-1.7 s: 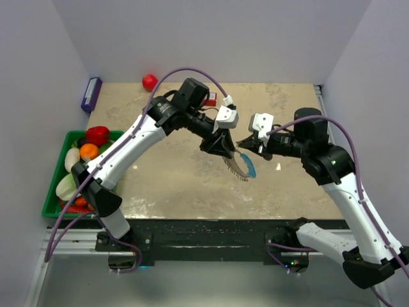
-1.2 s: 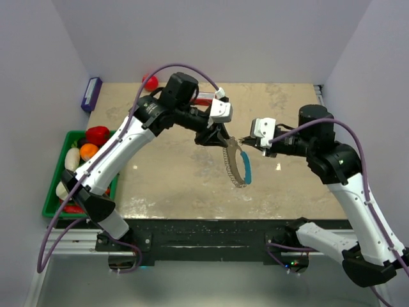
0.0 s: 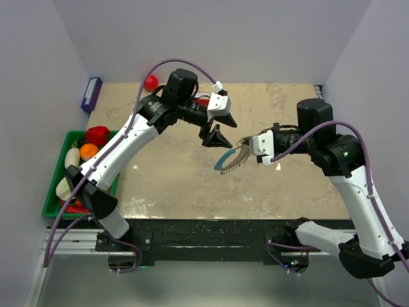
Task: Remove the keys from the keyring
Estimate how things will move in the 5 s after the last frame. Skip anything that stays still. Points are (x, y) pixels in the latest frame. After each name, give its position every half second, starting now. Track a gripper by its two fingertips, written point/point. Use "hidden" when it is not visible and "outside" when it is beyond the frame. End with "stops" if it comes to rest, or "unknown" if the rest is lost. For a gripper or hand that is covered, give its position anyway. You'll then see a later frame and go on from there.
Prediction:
metal keyring with blue handle: (233, 157) (237, 149) (236, 154) (237, 153) (242, 151) (243, 150) (241, 152) (237, 150) (235, 145) (230, 140) (228, 143)
robot's left gripper: (236, 126)/(232, 145) (235, 128)/(232, 146) (237, 128)/(235, 141) (239, 132)/(238, 139) (239, 134)/(239, 134) (239, 134)/(239, 134) (237, 133)/(237, 133) (237, 131)/(237, 131) (236, 126)/(236, 126) (235, 122)/(235, 122) (237, 112)/(237, 112)
robot's right gripper: (243, 139)/(243, 139) (243, 130)/(243, 130) (242, 128)/(242, 128) (242, 128)/(242, 128) (242, 128)/(242, 128) (245, 129)/(245, 128) (247, 137)/(247, 136) (243, 130)/(243, 129) (234, 125)/(235, 124) (232, 123)/(232, 122) (225, 127)/(225, 126)

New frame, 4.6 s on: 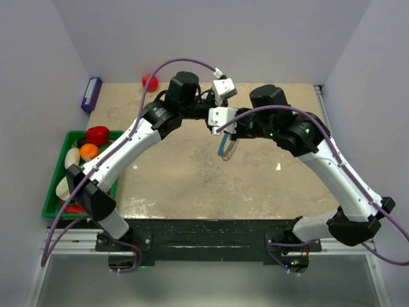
metal keyring with blue handle: (229, 139) (228, 144) (230, 145) (234, 143) (232, 141) (229, 138) (226, 135) (232, 133) (233, 133) (230, 132) (238, 120)
robot's left gripper: (235, 119)/(235, 119) (236, 111)/(236, 111) (216, 90)/(223, 100) (219, 99)/(226, 115) (221, 106)/(227, 121) (219, 100)/(225, 121) (218, 101)/(226, 121) (222, 99)/(228, 119) (226, 106)/(230, 118) (228, 109)/(230, 120) (230, 116)/(230, 116)
robot's right gripper: (231, 123)/(231, 122) (226, 124)/(226, 123) (228, 124)/(228, 123) (231, 120)/(231, 119) (233, 118)/(234, 117) (235, 113)/(235, 112) stops

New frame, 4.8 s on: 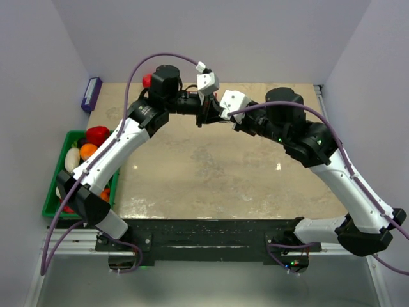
metal keyring with blue handle: (238, 119) (238, 123) (238, 127) (237, 131) (233, 136) (226, 135) (230, 137) (234, 139) (230, 141) (230, 138) (231, 136)
robot's left gripper: (230, 116)/(230, 116) (231, 116)/(231, 116) (233, 117)/(233, 117) (232, 117)/(232, 117) (230, 114)/(230, 114) (229, 114)/(229, 114) (227, 107)/(230, 119) (227, 106)/(230, 124) (230, 108)/(233, 128) (232, 115)/(234, 125) (232, 110)/(234, 127)
robot's right gripper: (233, 113)/(234, 112) (235, 113)/(236, 112) (246, 120)/(247, 119) (245, 123)/(245, 122) (240, 121)/(240, 120) (236, 120)/(236, 119) (238, 118)/(238, 117) stops

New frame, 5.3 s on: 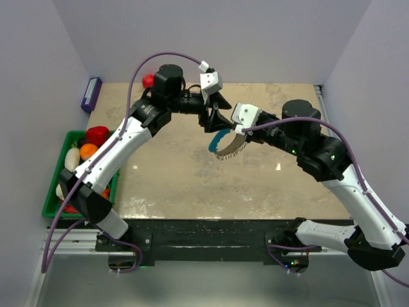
robot's left gripper: (231, 107)/(234, 125) (231, 107)/(234, 124) (232, 108)/(234, 126) (231, 108)/(233, 126) (230, 105)/(232, 124) (231, 106)/(233, 124) (237, 117)/(236, 129) (237, 123)/(237, 127) stops
robot's right gripper: (238, 118)/(239, 117) (239, 118)/(240, 117) (239, 119)/(239, 118) (240, 118)/(240, 117) (241, 117)/(241, 116) (240, 121)/(240, 120) (239, 122)/(239, 121) (239, 121)/(240, 120) (241, 120)/(241, 119) (245, 127)/(246, 126) (237, 135)/(237, 134)

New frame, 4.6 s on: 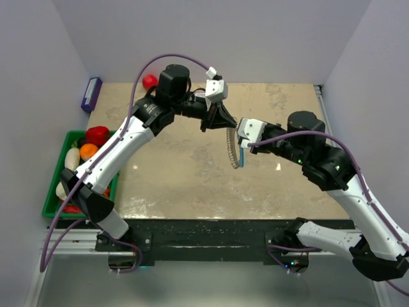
metal keyring with blue handle: (235, 144) (230, 146) (231, 146) (228, 143) (224, 143) (223, 144) (221, 144) (221, 144) (221, 142) (225, 140) (230, 139)
robot's left gripper: (236, 124)/(236, 124) (236, 126)/(236, 126) (236, 125)/(236, 125) (236, 121)/(236, 121) (233, 120)/(233, 120) (229, 120)/(229, 120) (229, 121)/(229, 121) (229, 123)/(229, 123) (229, 121)/(229, 121) (230, 117)/(230, 117) (234, 114)/(234, 114)
robot's right gripper: (245, 128)/(245, 127) (236, 135)/(236, 134) (240, 137)/(240, 136) (239, 136)/(240, 135) (233, 136)/(234, 135) (224, 135)/(224, 134) (228, 138)/(228, 137) (230, 141)/(230, 140) (232, 139)/(232, 138) (237, 133)/(237, 132) (243, 129)/(243, 128)

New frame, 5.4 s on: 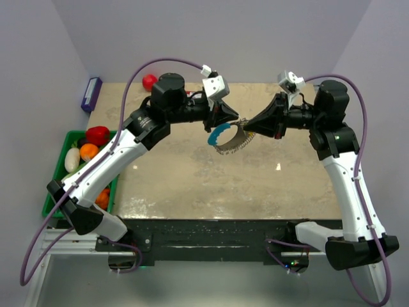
metal keyring with blue handle: (231, 137) (230, 137) (229, 140) (227, 142) (224, 142) (221, 138) (221, 139) (231, 133) (237, 137) (239, 141) (242, 150)
robot's left gripper: (236, 113)/(236, 113) (237, 113)/(237, 113) (236, 116)/(236, 116) (235, 120)/(235, 120) (233, 118)/(233, 118) (230, 118)/(230, 118) (231, 115)/(231, 115) (233, 111)/(233, 111) (235, 115)/(235, 115) (242, 123)/(242, 123) (246, 131)/(246, 131)
robot's right gripper: (244, 127)/(244, 126) (244, 126)/(243, 125) (243, 131)/(243, 130) (240, 136)/(240, 136) (234, 135)/(235, 134) (227, 135)/(228, 134) (229, 132)/(229, 131) (243, 123)/(243, 122) (245, 114)/(246, 113) (245, 120)/(245, 119) (247, 124)/(247, 123)

